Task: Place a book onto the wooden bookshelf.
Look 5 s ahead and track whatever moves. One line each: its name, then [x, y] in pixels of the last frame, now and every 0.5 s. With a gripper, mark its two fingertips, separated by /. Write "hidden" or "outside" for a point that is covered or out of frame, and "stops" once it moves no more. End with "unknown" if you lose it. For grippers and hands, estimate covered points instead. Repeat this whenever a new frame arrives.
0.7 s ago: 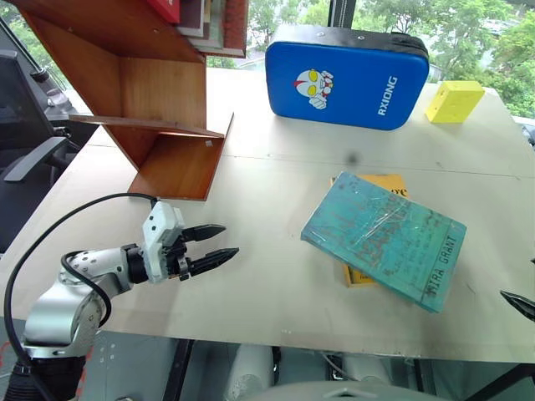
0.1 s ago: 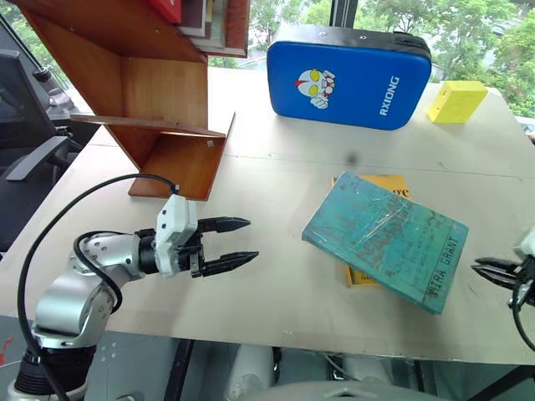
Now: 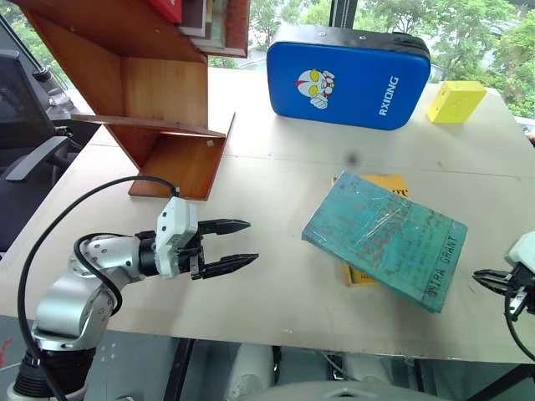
teal plastic-wrapped book: [386, 238] [352, 219] [333, 207] [336, 207] [345, 200] [328, 170] [279, 105] [224, 71] [164, 71] [134, 69] [119, 98]
left gripper: [251, 225]/[259, 255] [253, 230]/[265, 254] [267, 225]/[277, 245] [298, 205]/[297, 222] [316, 195]/[312, 206] [298, 173]/[295, 181] [255, 110]/[252, 118] [205, 64]/[202, 79] [146, 60]/[143, 81] [116, 60]/[114, 81] [116, 93]/[113, 112]
right gripper: [474, 272]/[472, 276] [409, 262]/[407, 266] [389, 253]/[381, 269] [436, 247]/[414, 289] [456, 235]/[430, 285] [441, 211]/[418, 259] [417, 183]/[398, 229] [404, 166]/[386, 213] [390, 157]/[373, 206] [381, 148]/[365, 197] [379, 147]/[362, 195]

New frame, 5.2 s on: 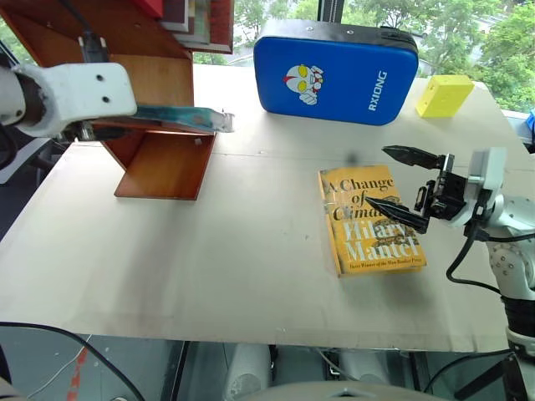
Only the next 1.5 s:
left gripper: [138, 111]/[135, 128] [138, 108]/[162, 159] [241, 135]/[246, 151] [236, 121]/[237, 127]
right gripper: [382, 149]/[364, 197] [390, 154]/[374, 202] [417, 153]/[396, 201] [428, 151]/[405, 199]

